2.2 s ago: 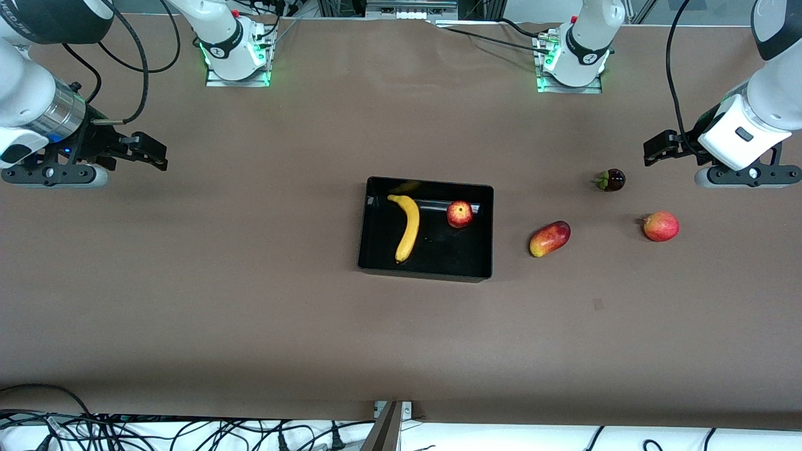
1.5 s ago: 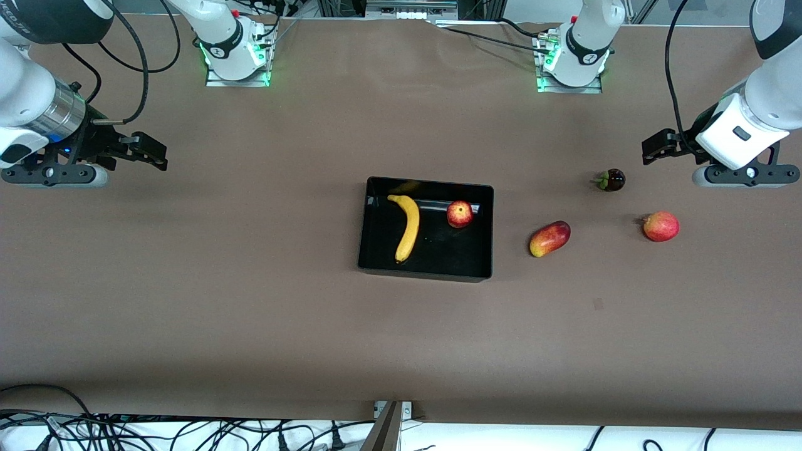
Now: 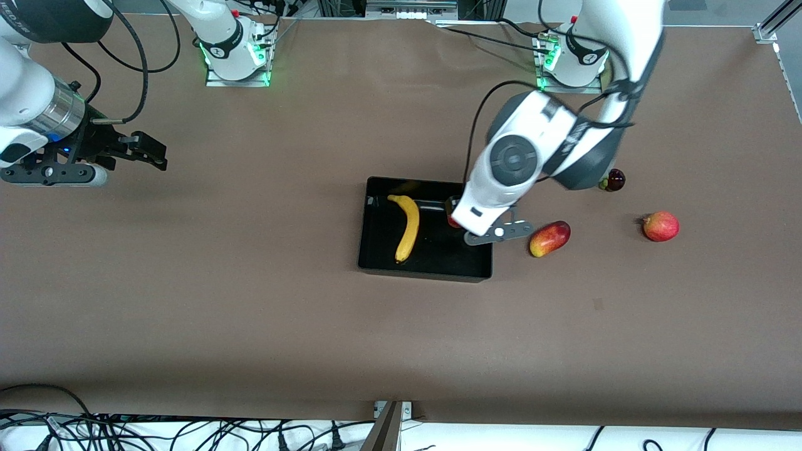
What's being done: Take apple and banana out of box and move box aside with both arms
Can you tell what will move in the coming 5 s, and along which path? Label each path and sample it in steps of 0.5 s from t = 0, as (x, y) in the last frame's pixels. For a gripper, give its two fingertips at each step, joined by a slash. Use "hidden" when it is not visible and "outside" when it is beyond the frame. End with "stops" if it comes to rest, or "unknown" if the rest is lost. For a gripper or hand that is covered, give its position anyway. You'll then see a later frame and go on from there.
small red apple: (460, 214) hidden hidden hidden hidden (605, 220) (598, 213) (595, 211) hidden hidden (595, 212)
robot's left gripper: (460, 209)/(498, 202) (443, 216)/(475, 206) (445, 220)/(476, 211) (450, 220)/(471, 214) (460, 222)/(484, 215) (564, 225)/(591, 226) (581, 214)/(605, 218) (582, 210)/(606, 214) (582, 214)/(617, 223) (524, 218)/(560, 234) (413, 236)/(446, 246)

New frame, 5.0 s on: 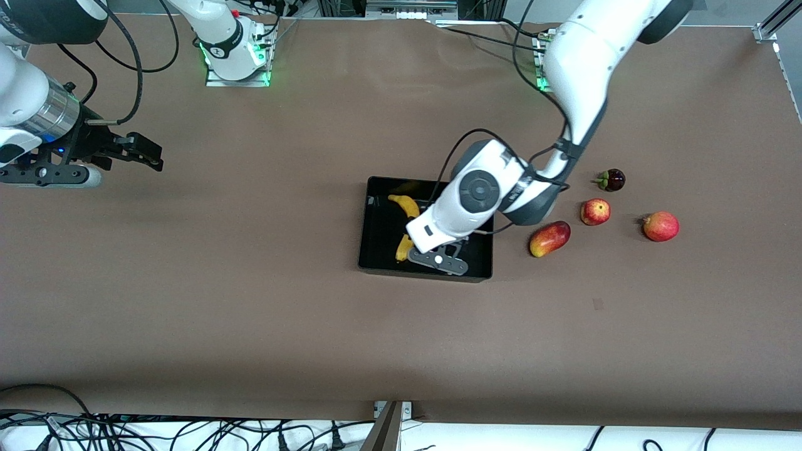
yellow banana: (407, 227) (407, 227) (408, 227) (409, 228) (435, 222) (515, 225) (607, 248) (612, 263) (604, 270) stops
robot's left gripper: (411, 236)/(445, 246) (397, 237)/(430, 245) (402, 241)/(425, 247) (408, 244)/(421, 247) (434, 243)/(448, 245) (493, 249)/(508, 253) (596, 272)/(607, 283) (593, 284)/(598, 297) (593, 275)/(599, 295) (591, 258)/(607, 291) (619, 210)/(651, 237)
robot's right gripper: (112, 166)/(159, 167) (112, 166)/(159, 167) (112, 166)/(159, 167) (112, 166)/(159, 166) (112, 166)/(159, 166) (112, 166)/(159, 166) (115, 166)/(162, 167) (142, 184)/(186, 183) (177, 205)/(218, 202) (241, 202)/(280, 202) (329, 203)/(363, 206)

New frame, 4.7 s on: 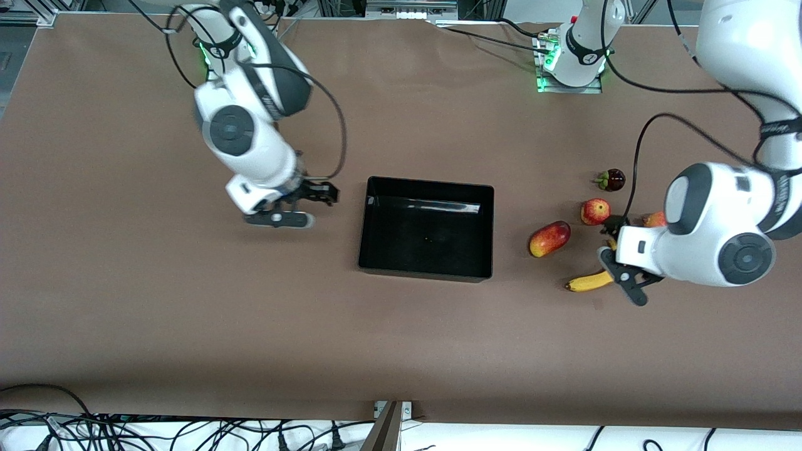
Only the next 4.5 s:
black box: (426, 229) (426, 229) (426, 229) (402, 240) (339, 229) (281, 221) (253, 220) (240, 220) stops
robot's left gripper: (603, 233)/(626, 265) (634, 203)/(675, 220) (665, 200)/(714, 198) (655, 169)/(704, 167) (648, 167)/(697, 166) (641, 165)/(690, 165) stops
robot's right gripper: (289, 199)/(326, 202) (341, 203)/(374, 205) (354, 212)/(371, 212) (342, 225)/(344, 225) (269, 221)/(271, 220) (208, 216)/(210, 215) (192, 218)/(193, 218) (182, 215)/(184, 215) (176, 217)/(189, 216) (137, 212)/(174, 209)

